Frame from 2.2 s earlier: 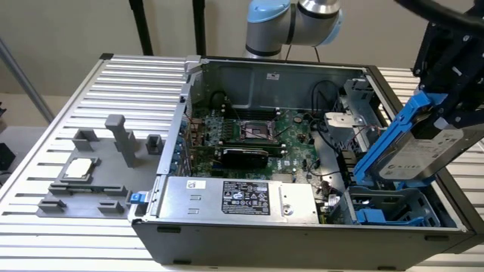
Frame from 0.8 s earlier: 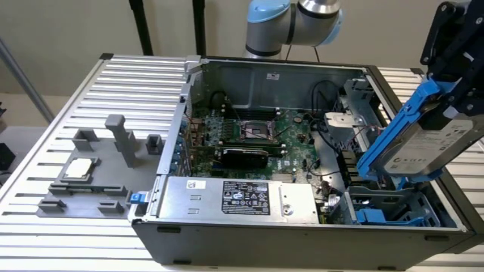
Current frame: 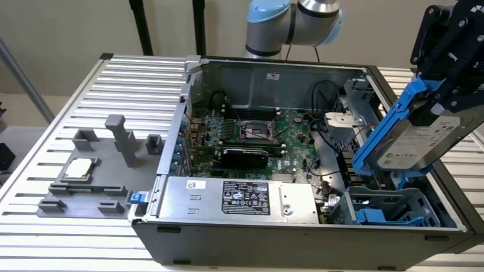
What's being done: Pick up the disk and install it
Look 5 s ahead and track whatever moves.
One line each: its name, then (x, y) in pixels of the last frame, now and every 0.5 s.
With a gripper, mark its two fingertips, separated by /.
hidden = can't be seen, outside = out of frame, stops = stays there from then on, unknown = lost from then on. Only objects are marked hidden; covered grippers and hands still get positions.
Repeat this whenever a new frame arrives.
hard disk in blue caddy: (420, 131) (419, 132) (421, 132) (426, 132) (430, 137) (429, 142) (426, 147) (424, 153) (421, 158) (418, 162) (417, 163)
gripper: (414, 113)/(414, 113) (412, 116)/(412, 116) (417, 112)/(417, 112) (423, 115)/(423, 115) (428, 118)/(428, 118) (430, 127)/(430, 127) (425, 134)/(425, 134) (422, 141)/(422, 141) (419, 147)/(419, 147) (418, 149)/(418, 149) (415, 150)/(415, 150)

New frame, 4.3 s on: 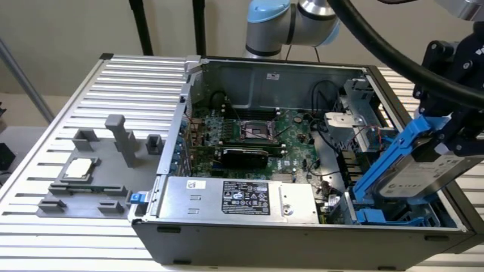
hard disk in blue caddy: (419, 162) (417, 163) (416, 164) (415, 165) (413, 168) (412, 170) (409, 173) (407, 176) (403, 178) (400, 180) (397, 183)
gripper: (419, 148)/(419, 148) (416, 150)/(416, 150) (414, 151)/(414, 151) (414, 153)/(414, 153) (413, 155)/(413, 155) (411, 157)/(411, 157) (407, 160)/(407, 160) (403, 164)/(403, 164) (399, 165)/(399, 165) (395, 166)/(395, 166) (391, 170)/(391, 170)

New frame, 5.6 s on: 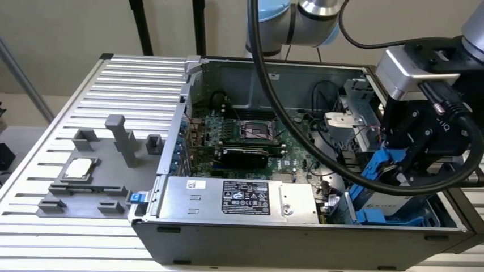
hard disk in blue caddy: (393, 187) (391, 189) (389, 192) (386, 197) (382, 202) (379, 207) (376, 212) stops
gripper: (386, 175)/(386, 175) (384, 177)/(384, 177) (383, 179)/(383, 179) (383, 178)/(383, 178) (375, 145)/(406, 202) (376, 144)/(407, 201) (376, 144)/(407, 201) (376, 144)/(407, 201) (376, 144)/(407, 200) (381, 144)/(413, 200) (408, 170)/(408, 170)

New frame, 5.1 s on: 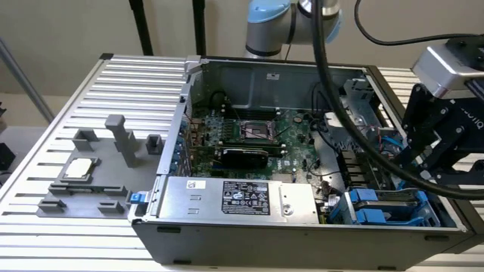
gripper: (413, 169)/(413, 169) (430, 166)/(430, 166) (438, 169)/(438, 169) (433, 172)/(433, 172) (422, 173)/(422, 173) (414, 175)/(414, 175) (407, 175)/(407, 175) (390, 143)/(421, 194) (387, 147)/(418, 198) (392, 156)/(426, 212) (400, 159)/(434, 217)

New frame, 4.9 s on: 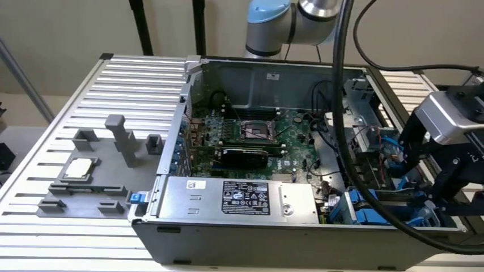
gripper: (398, 159)/(432, 216) (405, 160)/(441, 218) (406, 161)/(441, 219) (406, 160)/(442, 217) (407, 158)/(443, 215) (408, 159)/(444, 216) (419, 189)/(419, 189) (420, 189)/(420, 189) (419, 188)/(419, 188) (408, 188)/(408, 188) (405, 188)/(405, 188)

